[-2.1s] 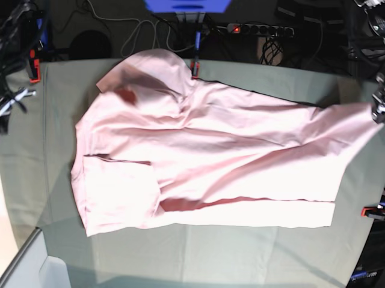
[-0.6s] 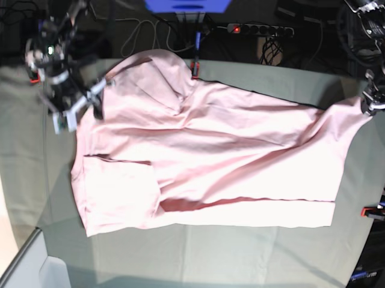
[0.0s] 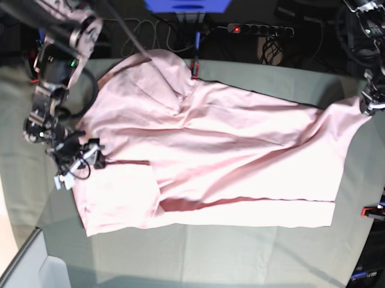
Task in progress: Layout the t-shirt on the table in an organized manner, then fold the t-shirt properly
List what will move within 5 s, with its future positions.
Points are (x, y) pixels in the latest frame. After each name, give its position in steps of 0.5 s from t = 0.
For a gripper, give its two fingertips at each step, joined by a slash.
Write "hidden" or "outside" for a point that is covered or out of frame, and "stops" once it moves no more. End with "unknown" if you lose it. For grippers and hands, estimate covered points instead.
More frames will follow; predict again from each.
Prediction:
pink t-shirt: (200, 153) (201, 153) (202, 153) (198, 160) (197, 159) (197, 158) (197, 158) (197, 158) (198, 158) (197, 163) (195, 166)
robot's left gripper: (365, 111)/(365, 112) (363, 110)/(363, 111) (363, 110)/(362, 111) (363, 106)/(362, 107) (362, 102)/(361, 103) (362, 103)/(361, 104) (363, 109)/(363, 110) (364, 122)/(364, 123) (365, 123)/(364, 124) (366, 132)/(366, 133) (366, 131)/(365, 132)
robot's right gripper: (102, 162)/(86, 162) (96, 162)/(95, 162) (89, 205)/(88, 205) outside outside (84, 229)/(67, 220) (68, 167)/(49, 161) (100, 114)/(79, 111) (89, 124)/(88, 123) (68, 179)/(68, 179) (70, 176)/(52, 173)

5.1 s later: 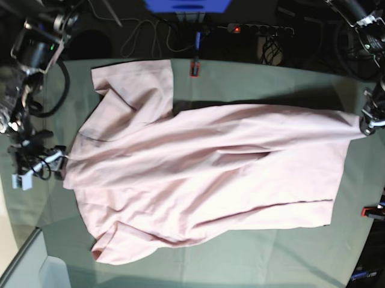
pink t-shirt: (194, 166) (194, 166) (194, 166) (195, 166) (191, 156) (190, 147) (188, 149) (187, 153) (187, 165) (189, 171) (191, 175)
robot's left gripper: (366, 131)/(365, 132) (366, 132)/(365, 133) (365, 130)/(365, 131) (365, 129)/(365, 130) (363, 113)/(362, 114) (364, 100)/(364, 101) (364, 97)/(363, 97) (368, 119)/(367, 120) (359, 126)/(359, 127) (358, 153)/(357, 154) (349, 154)/(349, 155)
robot's right gripper: (64, 175)/(45, 172) (103, 104)/(85, 105) (123, 92)/(104, 94) (115, 92)/(113, 92) (72, 89)/(71, 89) (53, 63)/(52, 63) (54, 57)/(54, 57) (62, 99)/(62, 99) (67, 125)/(67, 125) (68, 147)/(68, 147) (73, 162)/(73, 162)

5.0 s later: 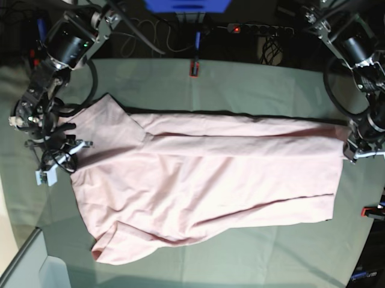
pink t-shirt: (191, 175) (191, 175) (191, 175) (191, 175) (189, 175) (189, 175) (189, 175) (189, 175) (189, 174) (187, 175) (182, 182)
robot's left gripper: (349, 154)/(349, 155) (348, 161)/(347, 162) (350, 170)/(350, 170) (356, 162)/(348, 175) (354, 127)/(346, 140) (349, 127)/(346, 132) (347, 128)/(347, 129) (347, 128)/(347, 129) (347, 128)/(347, 129) (348, 130)/(348, 131) (365, 167)/(364, 168)
robot's right gripper: (73, 162)/(73, 162) (80, 171)/(80, 171) (79, 169)/(76, 169) (72, 155)/(55, 155) (63, 131)/(47, 130) (59, 123)/(42, 122) (67, 113)/(51, 110) (66, 118)/(50, 115) (70, 121)/(57, 119) (51, 114)/(49, 114) (26, 156)/(25, 156)

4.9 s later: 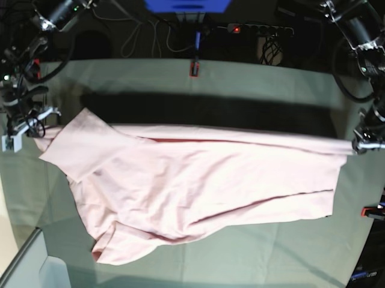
pink t-shirt: (183, 179) (180, 192) (187, 180) (187, 169) (186, 169) (186, 169) (186, 168) (186, 161) (187, 150) (188, 139) (188, 135)
robot's left gripper: (360, 152)/(359, 153) (365, 178)/(365, 179) (364, 149)/(364, 149) (347, 114)/(346, 115) (348, 116)/(347, 117) (348, 120)/(348, 121) (348, 120)/(347, 120) (349, 120)/(348, 120) (367, 99)/(366, 100) (360, 88)/(360, 88) (362, 85)/(355, 94)
robot's right gripper: (33, 135)/(31, 135) (29, 172)/(28, 172) (17, 139)/(17, 139) (42, 103)/(41, 103) (68, 111)/(53, 110) (84, 115)/(70, 114) (79, 106)/(77, 106) (50, 108)/(48, 108) (51, 105)/(49, 105) (55, 75)/(53, 75) (56, 74)/(49, 74)

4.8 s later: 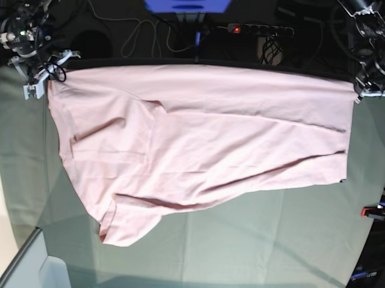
robot's left gripper: (360, 91)/(359, 92) (381, 94)/(372, 107) (364, 138)/(359, 154) (342, 153)/(334, 167) (339, 163)/(336, 169) (343, 201)/(343, 202) (348, 193)/(345, 207) (364, 181)/(356, 207) (371, 116)/(365, 140) (377, 89)/(372, 113) (377, 136)/(369, 159)
robot's right gripper: (55, 74)/(53, 74) (52, 80)/(40, 80) (42, 84)/(30, 83) (42, 88)/(30, 87) (45, 88)/(33, 88) (43, 89)/(31, 88) (42, 82)/(30, 82) (38, 85)/(26, 84) (41, 99)/(23, 98) (48, 95)/(30, 93) (62, 159)/(44, 159)

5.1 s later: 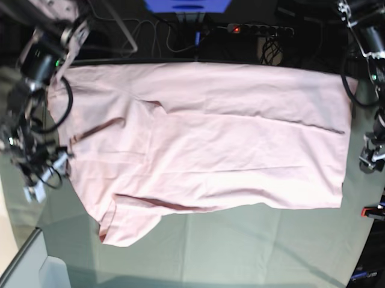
pink t-shirt: (193, 139) (193, 139) (193, 139) (193, 139) (193, 139) (193, 139) (193, 139) (194, 139) (192, 137) (192, 133) (192, 121)
robot's left gripper: (375, 146)/(366, 169) (376, 144)/(363, 165) (375, 159)/(362, 179) (373, 163)/(356, 181) (352, 174)/(330, 186) (345, 175)/(322, 182) (336, 173)/(332, 174) (332, 186)/(332, 186) (346, 175)/(346, 175) (348, 177)/(347, 177) (336, 148)/(336, 149)
robot's right gripper: (69, 171)/(51, 171) (102, 196)/(87, 195) (84, 194)/(69, 190) (94, 186)/(78, 184) (86, 184)/(85, 184) (86, 183)/(85, 183) (86, 183)/(85, 183) (86, 183)/(85, 183) (86, 182)/(85, 182) (74, 186)/(73, 186) (68, 142)/(67, 142)

